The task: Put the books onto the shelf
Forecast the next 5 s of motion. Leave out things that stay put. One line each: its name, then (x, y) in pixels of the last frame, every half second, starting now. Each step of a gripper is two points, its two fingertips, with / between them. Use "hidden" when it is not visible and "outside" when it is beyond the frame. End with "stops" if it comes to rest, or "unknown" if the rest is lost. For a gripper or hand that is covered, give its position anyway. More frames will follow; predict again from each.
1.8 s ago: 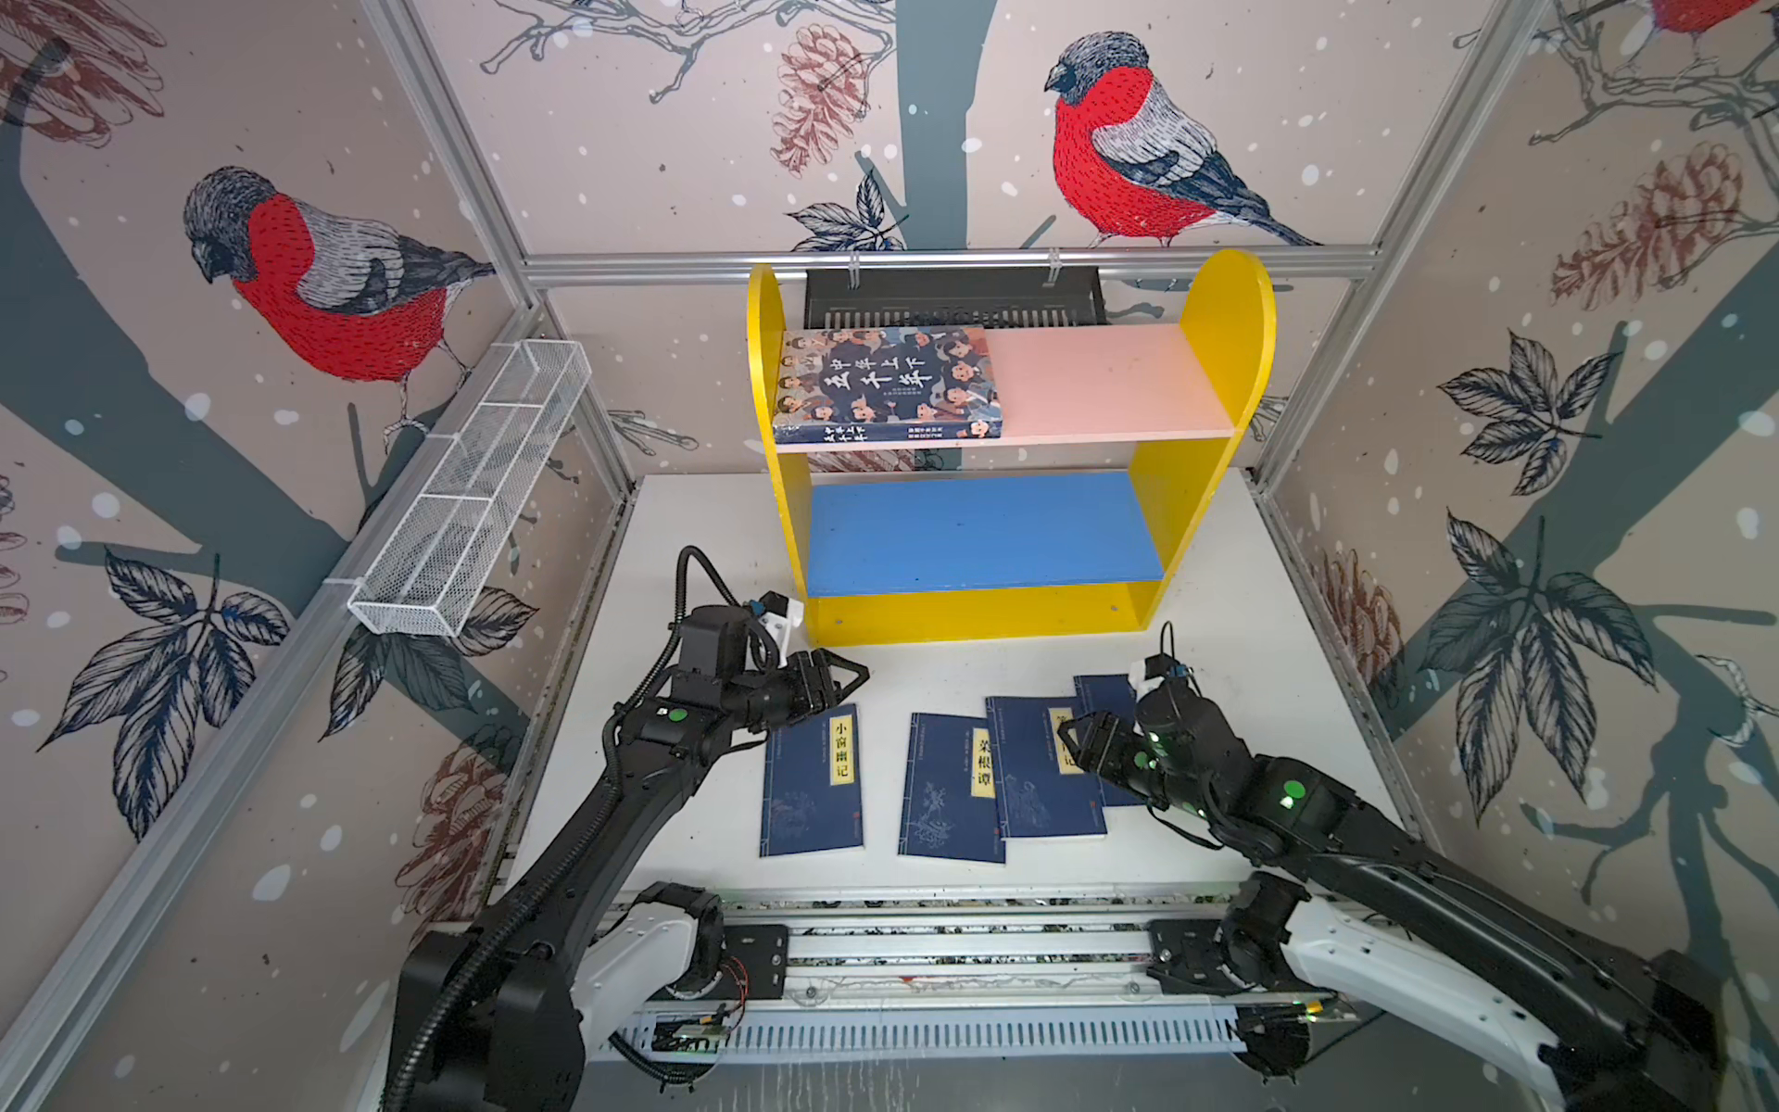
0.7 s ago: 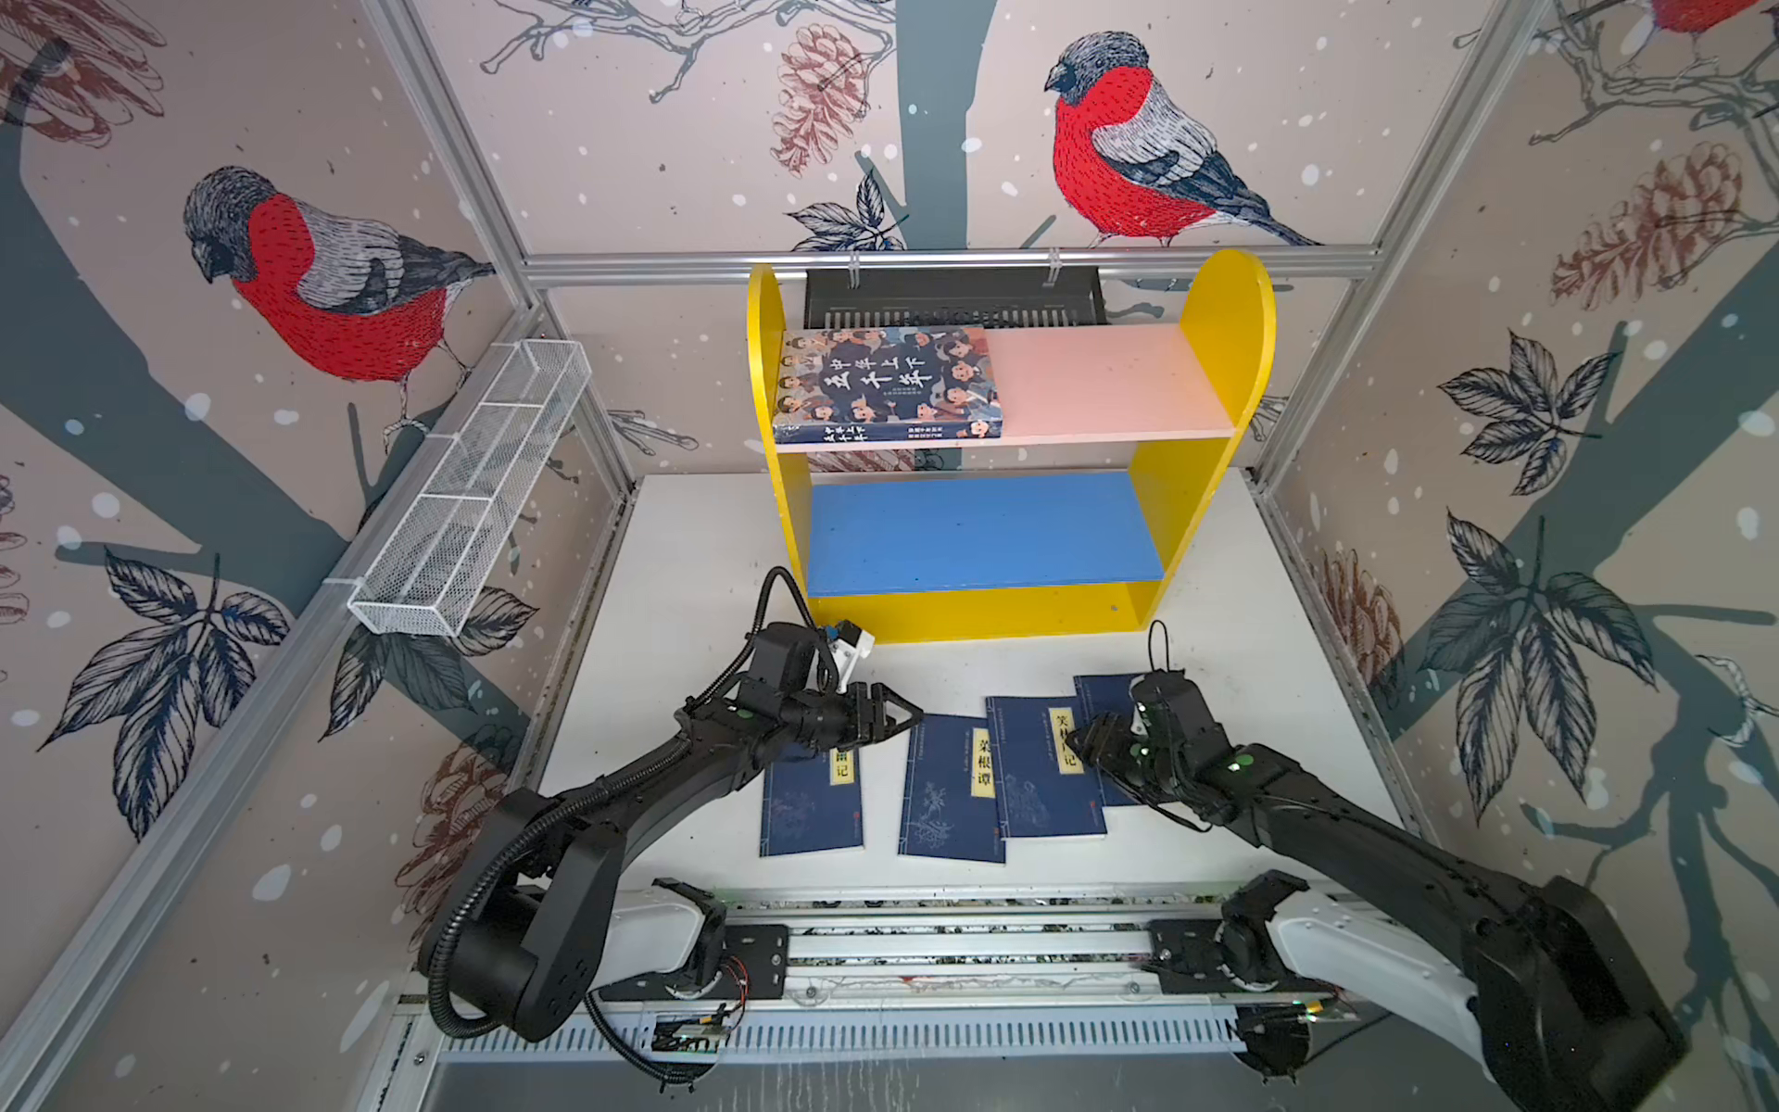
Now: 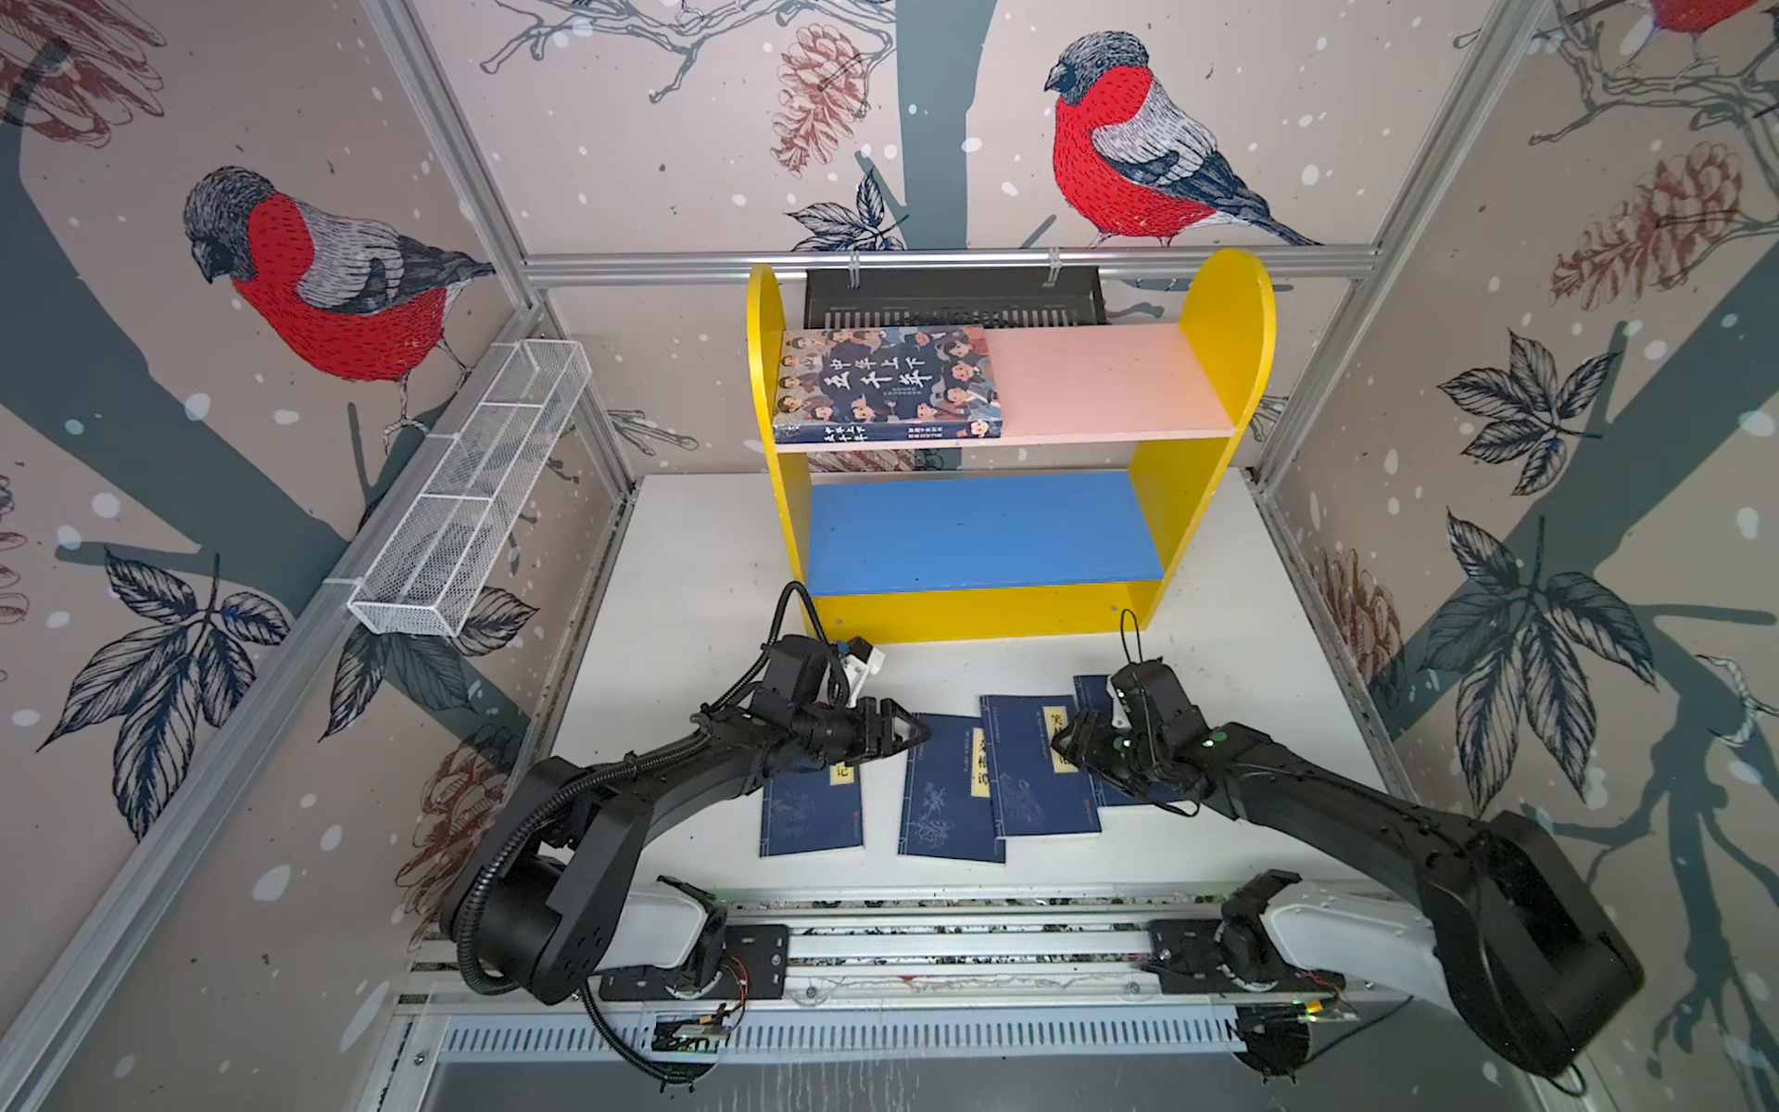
dark blue book with yellow label: (1040, 764) (1007, 763) (981, 762) (981, 762) (981, 762) (981, 762) (980, 760) (977, 752) stops
robot's left gripper: (904, 742)/(929, 734) (917, 754)/(943, 747) (925, 759)/(950, 750) (925, 756)/(952, 746) (918, 760)/(946, 751) (919, 761)/(946, 751) (925, 759)/(952, 748) (922, 757)/(950, 747) (926, 751)/(952, 740) (933, 753)/(956, 740) (951, 750)/(960, 745)
robot's right gripper: (1054, 737)/(1082, 755) (1021, 731)/(1051, 744) (986, 730)/(1016, 739) (988, 729)/(1017, 738) (997, 725)/(1028, 736) (999, 730)/(1026, 740) (1008, 742)/(1021, 746) stops

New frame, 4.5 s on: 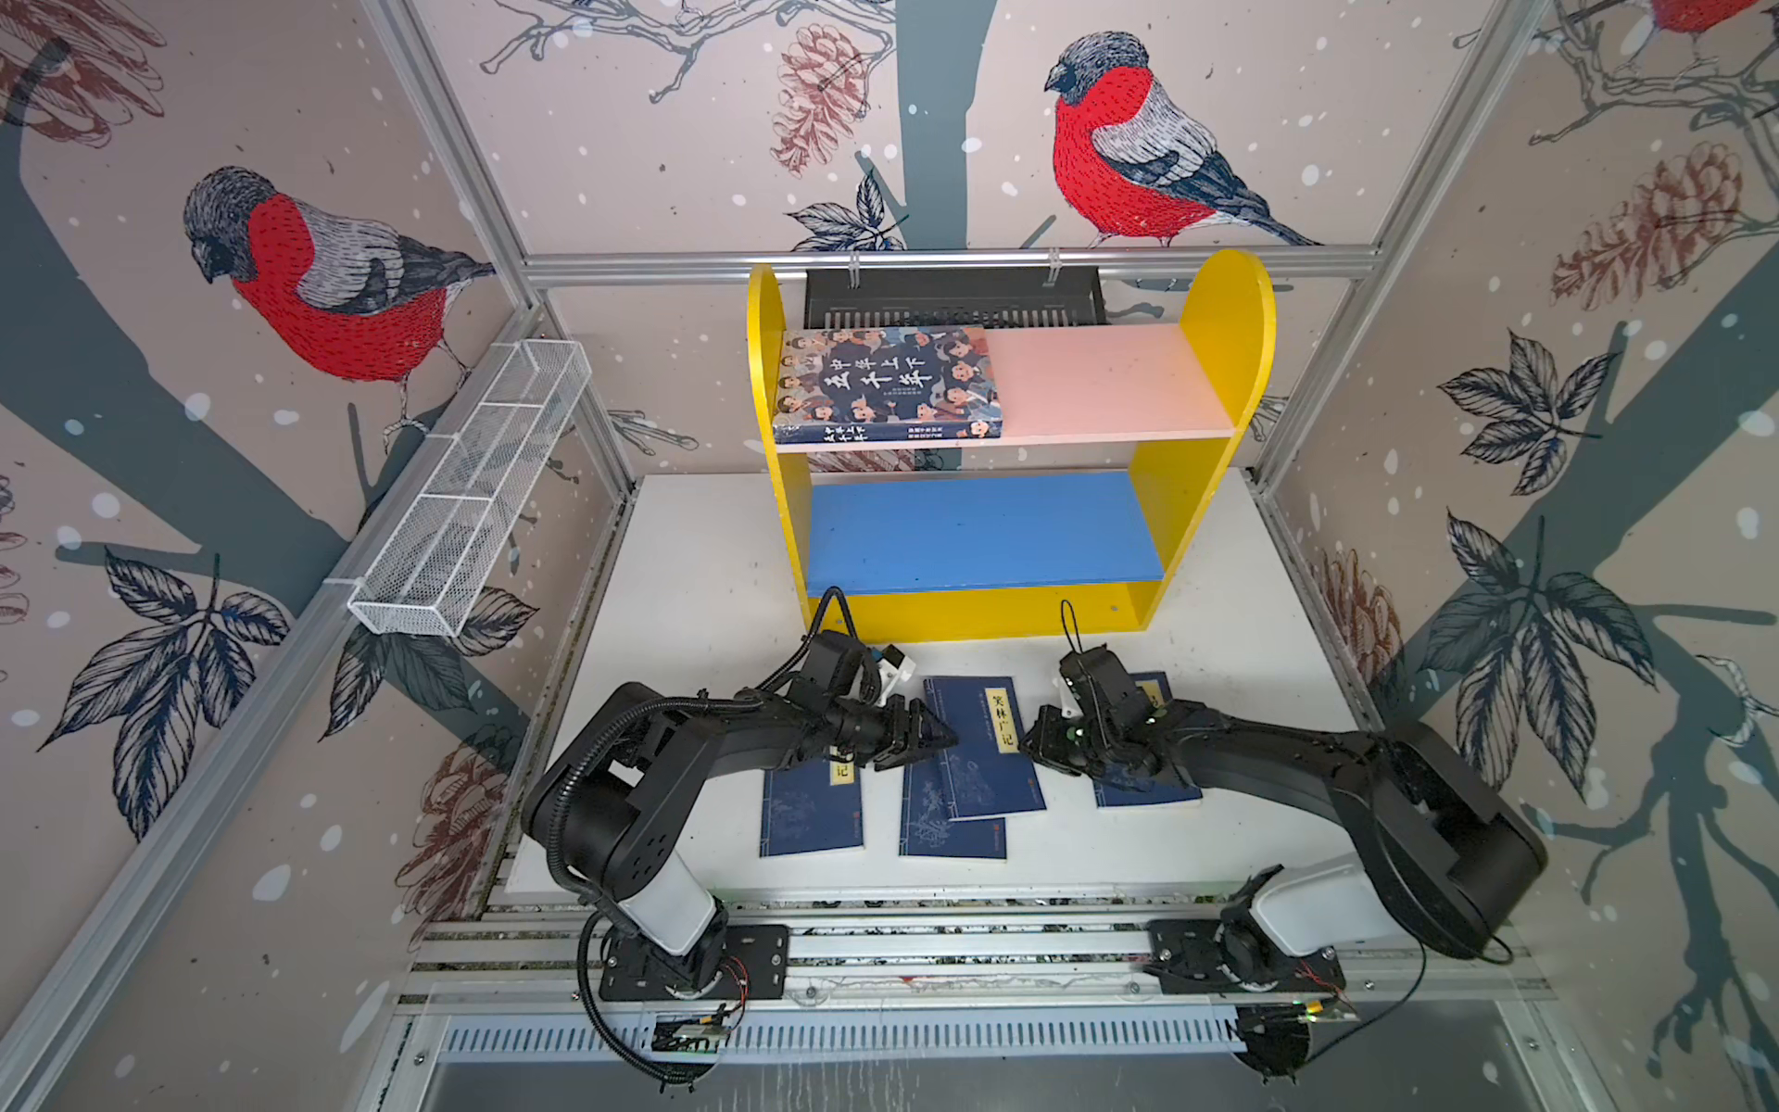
dark blue book with yellow label: (984, 745) (984, 745) (987, 739) (967, 699) (931, 644) (903, 600) (894, 583) (892, 583) (902, 585) (925, 582) (931, 601)
robot's left gripper: (933, 753)/(956, 740) (951, 750)/(960, 745) (954, 746)/(957, 744) (935, 705)/(938, 704) (906, 651)/(909, 650) (867, 617)/(868, 615) (865, 603)/(866, 600) (863, 608)/(863, 605) (859, 618)/(859, 614) (831, 626)/(838, 605) (833, 631)/(841, 620)
robot's right gripper: (1020, 741)/(1028, 744) (1019, 740)/(1029, 744) (1018, 725)/(1046, 736) (1052, 686)/(1078, 703) (1026, 675)/(1045, 690) (980, 686)/(997, 698) (949, 656)/(966, 670) (914, 633)/(929, 646) (908, 622)/(910, 624) (947, 610)/(949, 611) (976, 644)/(978, 645)

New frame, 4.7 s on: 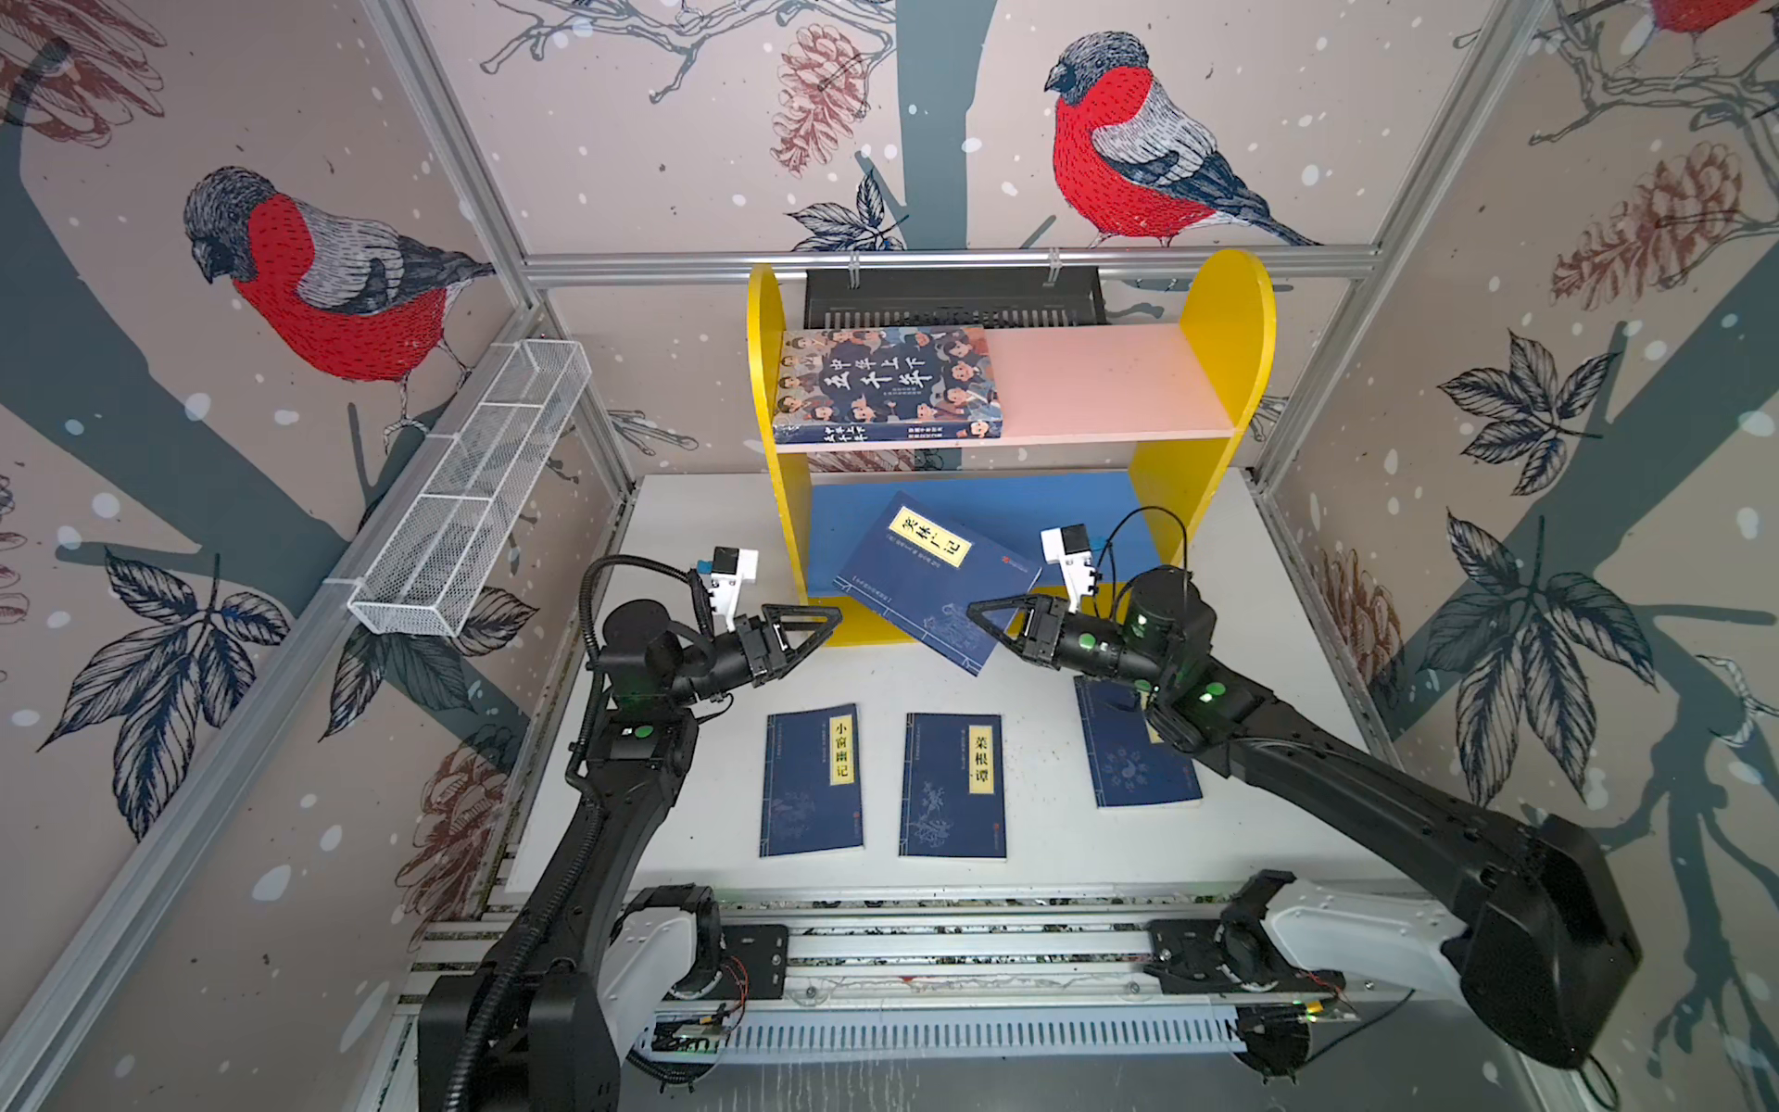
dark blue book with yellow label: (937, 581) (925, 617) (913, 654) (910, 659) (901, 639) (900, 614) (915, 589) (921, 568) (898, 549) (881, 542) (878, 545)
robot's left gripper: (830, 627)/(838, 615) (838, 634)/(844, 623) (864, 652)/(865, 649) (863, 648)/(864, 647) (850, 623)/(850, 621) (846, 619)/(846, 617) (804, 605)/(815, 590) stops
robot's right gripper: (970, 615)/(971, 616) (976, 670)/(978, 670) (961, 679)/(962, 679) (956, 677)/(957, 677) (959, 679)/(964, 681) (949, 661)/(949, 661) (968, 627)/(969, 627) (972, 603)/(973, 604) (945, 577)/(946, 579) (927, 564)/(928, 566) (923, 561)/(928, 566)

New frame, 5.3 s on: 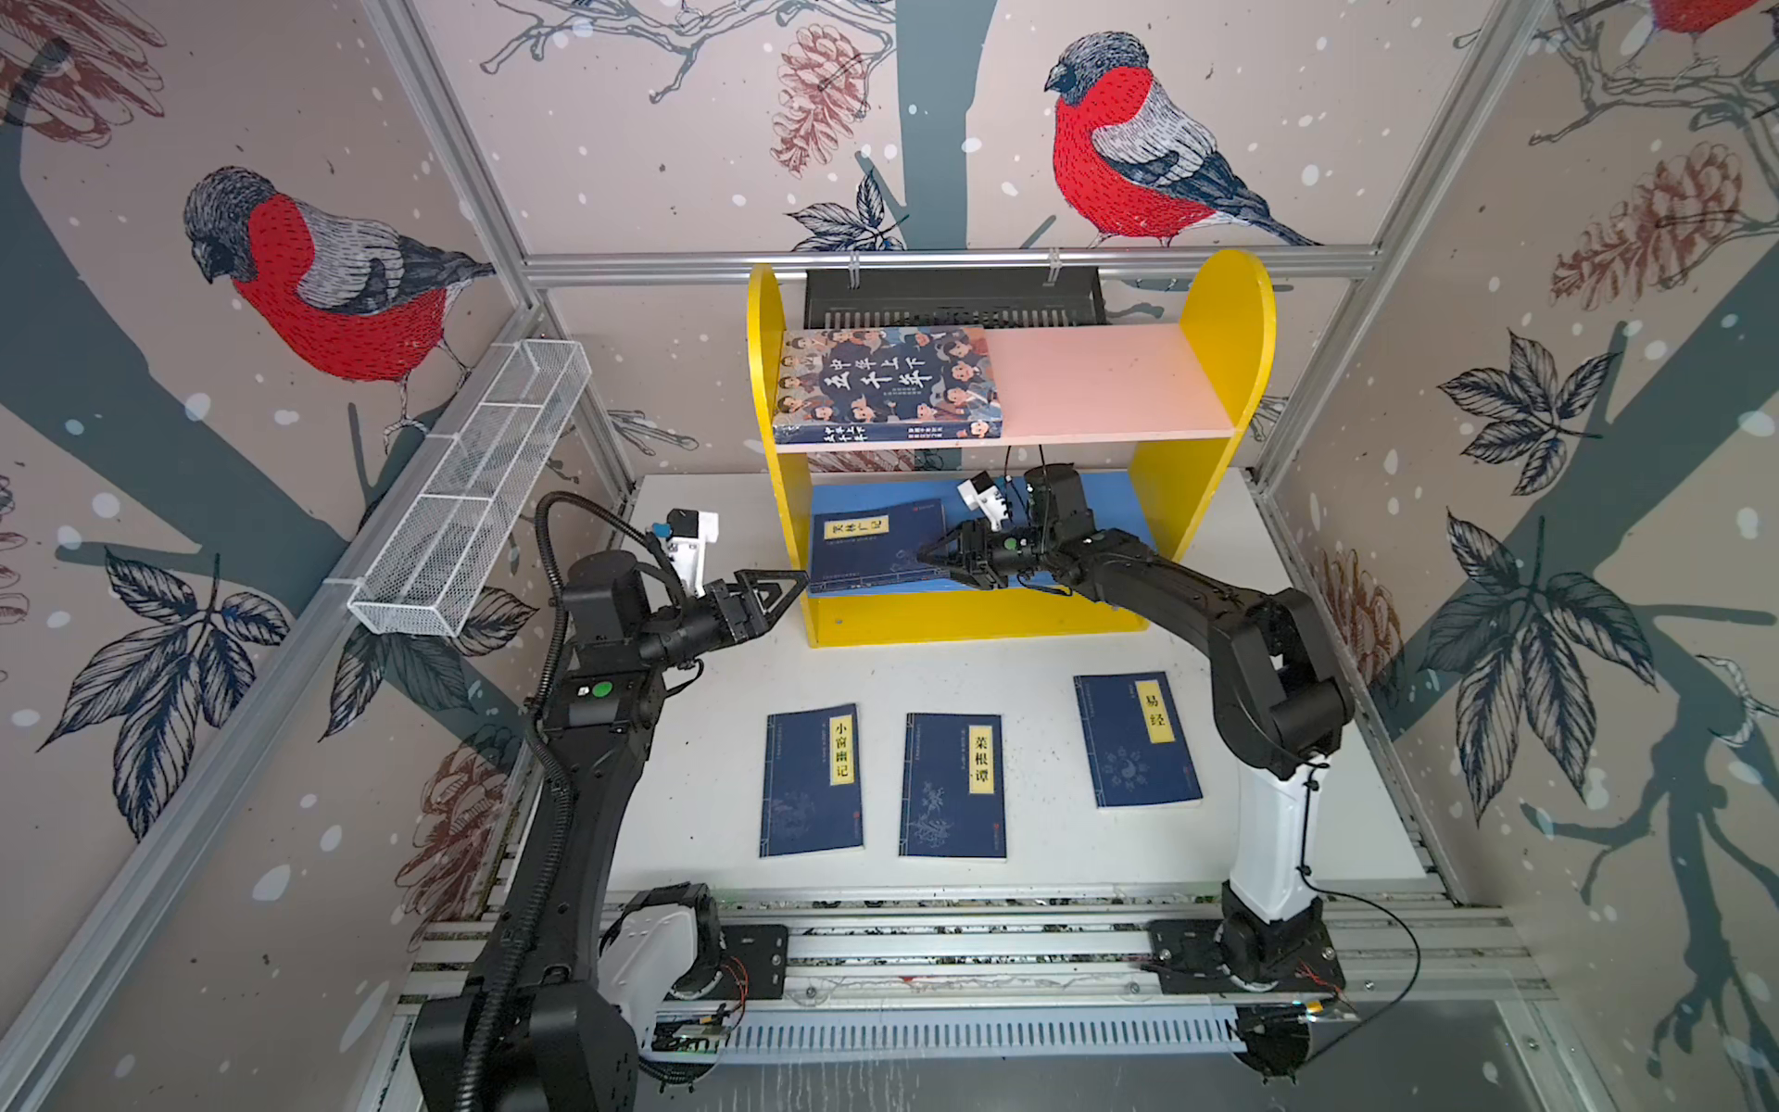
robot's left gripper: (779, 586)/(804, 576) (737, 596)/(782, 593) (756, 625)/(800, 632) (759, 613)/(804, 622) (766, 603)/(808, 610) (769, 604)/(810, 611) (766, 613)/(807, 616) (755, 627)/(794, 618) (793, 656)/(820, 640) (828, 663)/(852, 658) (846, 672)/(874, 675)
robot's right gripper: (922, 556)/(933, 566) (930, 553)/(948, 564) (946, 544)/(967, 555) (938, 541)/(956, 552) (927, 535)/(944, 546) (928, 539)/(946, 550) (926, 541)/(944, 552) (950, 548)/(971, 560) (1008, 634)/(1034, 643) (1111, 668)/(1145, 691) (1176, 669)/(1208, 700)

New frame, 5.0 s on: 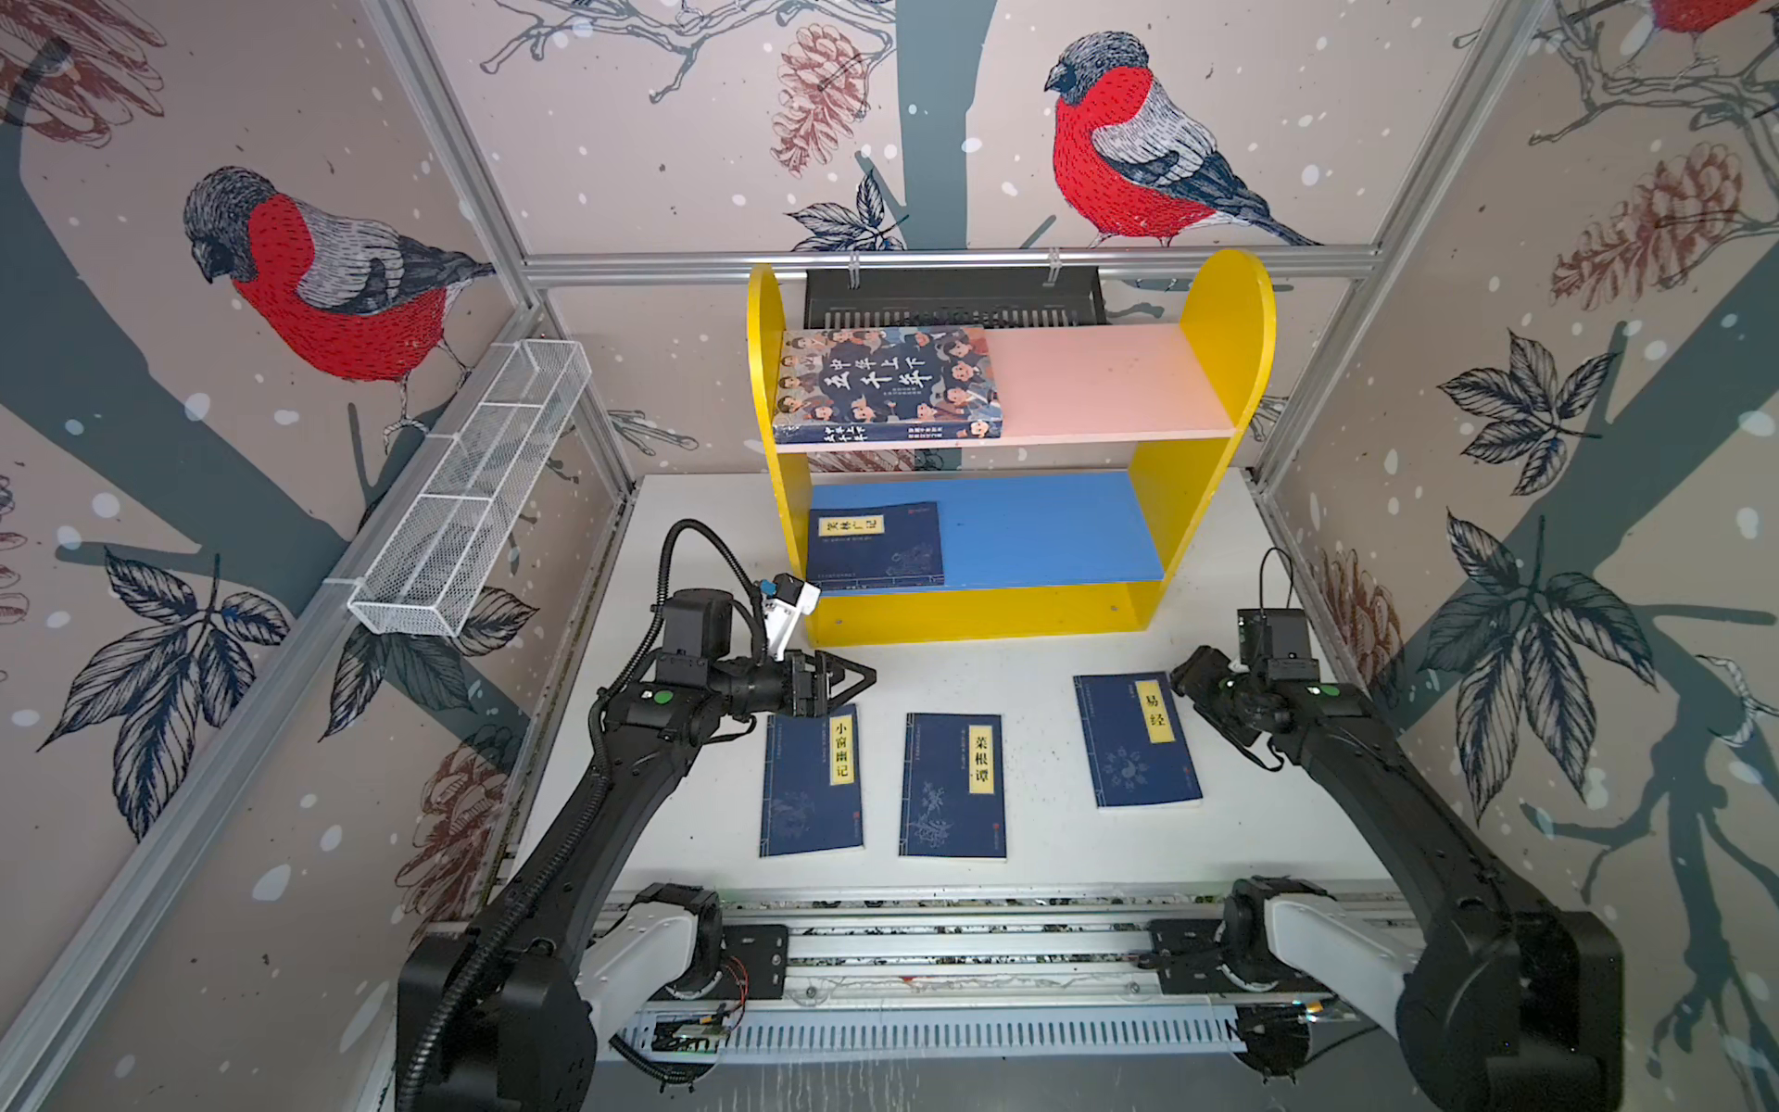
robot's left gripper: (846, 672)/(874, 675) (868, 677)/(894, 684) (882, 679)/(906, 675) (893, 694)/(924, 689) (895, 750)/(930, 743) (893, 763)/(930, 755) (910, 766)/(941, 756) (913, 762)/(944, 753) (899, 750)/(932, 737) (899, 752)/(927, 738) (921, 751)/(937, 737)
robot's right gripper: (1176, 669)/(1208, 700) (1172, 683)/(1204, 712) (1147, 695)/(1178, 720) (1132, 682)/(1167, 703) (1037, 729)/(1069, 742) (1000, 762)/(1031, 775) (975, 760)/(1003, 774) (994, 766)/(1000, 769) (992, 754)/(994, 755) (996, 736)/(998, 737) (994, 731)/(995, 732)

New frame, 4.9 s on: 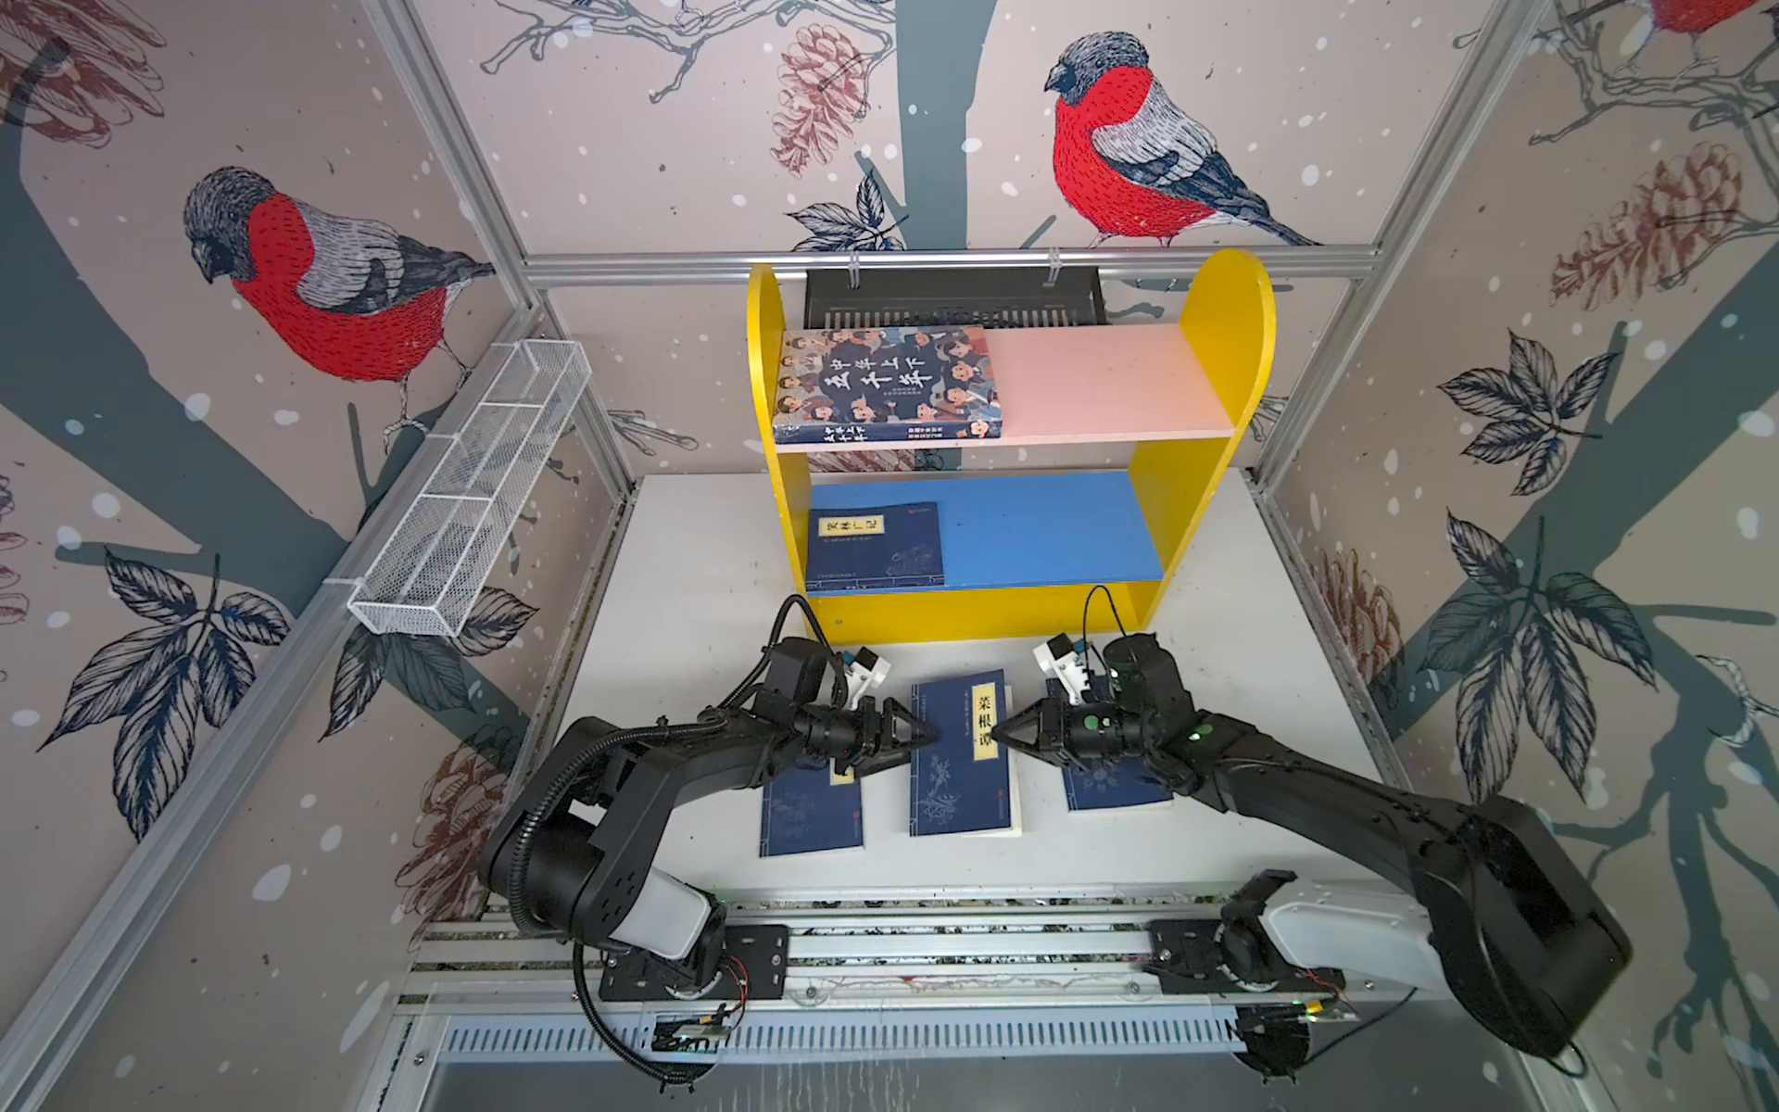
dark blue book with yellow label: (962, 753) (951, 736) (941, 713) (933, 677) (925, 643) (916, 610) (911, 605) (919, 601) (926, 613) (926, 637) (926, 662)
robot's left gripper: (915, 755)/(936, 738) (929, 738)/(931, 736) (917, 707)/(919, 705) (907, 640)/(908, 639) (893, 617)/(895, 614) (887, 603)/(887, 600) (884, 606)/(885, 603) (882, 611)/(882, 605) (852, 618)/(859, 599) (857, 640)/(867, 630) (868, 654)/(870, 651)
robot's right gripper: (994, 731)/(996, 732) (989, 724)/(996, 731) (1008, 703)/(1026, 719) (1025, 677)/(1041, 695) (987, 684)/(1000, 699) (948, 674)/(961, 690) (928, 648)/(938, 662) (929, 646)/(929, 647) (959, 639)/(960, 640) (975, 681)/(976, 681) (969, 690)/(970, 690)

